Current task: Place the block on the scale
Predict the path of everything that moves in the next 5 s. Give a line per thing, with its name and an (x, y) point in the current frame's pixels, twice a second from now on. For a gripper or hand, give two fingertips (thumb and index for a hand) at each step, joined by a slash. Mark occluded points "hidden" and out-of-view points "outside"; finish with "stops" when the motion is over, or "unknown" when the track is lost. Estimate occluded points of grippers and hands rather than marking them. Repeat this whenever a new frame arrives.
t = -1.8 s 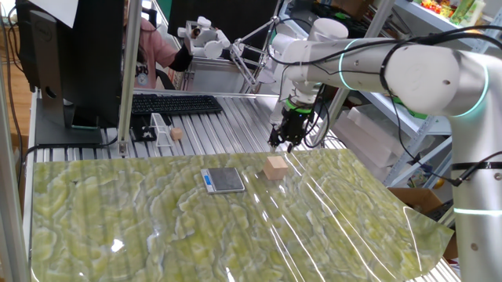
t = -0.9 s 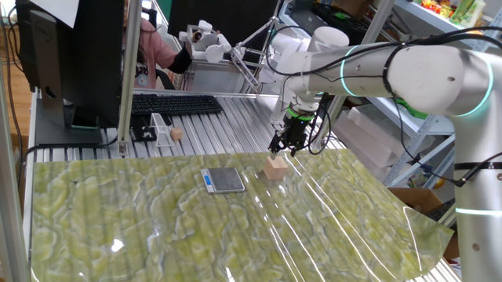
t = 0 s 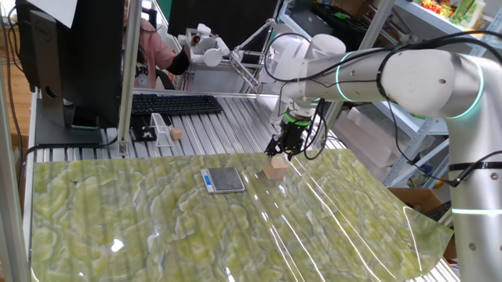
large wooden block: (275, 168) (275, 168) (275, 168) (275, 168) (276, 167) (278, 165) (280, 161) (283, 157) (285, 154) (280, 153) (275, 155)
human hand on the right: (194, 42)/(198, 36) (193, 43)/(197, 37) (193, 44)/(197, 39) (193, 45)/(197, 40) (193, 45)/(197, 39) (194, 42)/(198, 37) (195, 38)/(198, 33) (195, 35)/(198, 30) (195, 33)/(198, 28) (191, 31)/(195, 26) (187, 32)/(191, 27)
gripper: (270, 163)/(289, 162) (269, 166)/(287, 164) (268, 167)/(287, 166) (270, 168)/(285, 167) (271, 168)/(284, 167) (272, 165)/(285, 164) (274, 160)/(287, 159) (277, 157)/(291, 156) (279, 154)/(293, 153) (273, 152)/(287, 152) (267, 156)/(282, 156)

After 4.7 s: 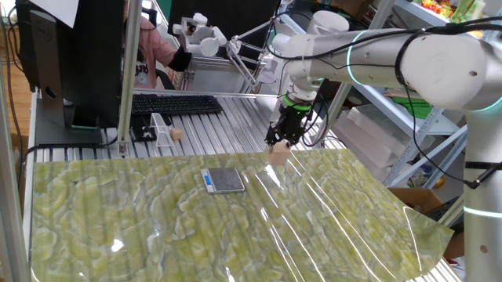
large wooden block: (278, 154) (274, 157) (269, 155) stops
human hand on the right: (188, 32)/(192, 27) (186, 32)/(190, 27) (182, 31)/(186, 26) (182, 31)/(186, 26) (182, 31)/(186, 26) (182, 31)/(186, 26) (183, 31)/(187, 26) (195, 29)/(199, 24) (203, 28)/(207, 22) (208, 28)/(212, 22) (209, 27)/(213, 22)

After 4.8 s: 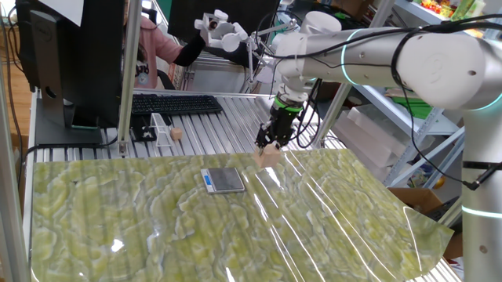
large wooden block: (267, 155) (265, 155) (262, 156) (259, 156) (249, 158) (242, 162) (237, 165) (231, 168) (229, 170) stops
human hand on the right: (210, 27)/(214, 22) (208, 27)/(212, 21) (206, 26)/(210, 21) (204, 26)/(208, 20) (197, 27)/(201, 21) (194, 28)/(198, 23) (192, 30)/(196, 24) (188, 32)/(192, 27) stops
gripper: (261, 156)/(275, 155) (261, 156)/(274, 154) (258, 155)/(272, 154) (250, 156)/(265, 155) (240, 158)/(255, 157) (234, 161)/(250, 160) (229, 163)/(245, 163) (224, 168)/(240, 167) (222, 169)/(238, 169) stops

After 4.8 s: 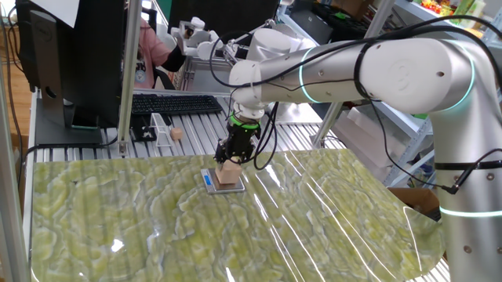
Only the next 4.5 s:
human hand on the right: (186, 34)/(190, 29) (186, 35)/(190, 29) (186, 35)/(190, 30) (188, 32)/(191, 26) (191, 28)/(195, 22) (196, 23)/(200, 18) (203, 21)/(207, 15) (208, 20)/(212, 14) stops
gripper: (220, 171)/(236, 171) (220, 172)/(235, 171) (218, 171)/(238, 171) (216, 167)/(244, 166) (226, 162)/(249, 161) (240, 158)/(257, 157) (256, 156)/(261, 155) (269, 156)/(269, 156) (273, 158)/(273, 158) (275, 159)/(275, 159)

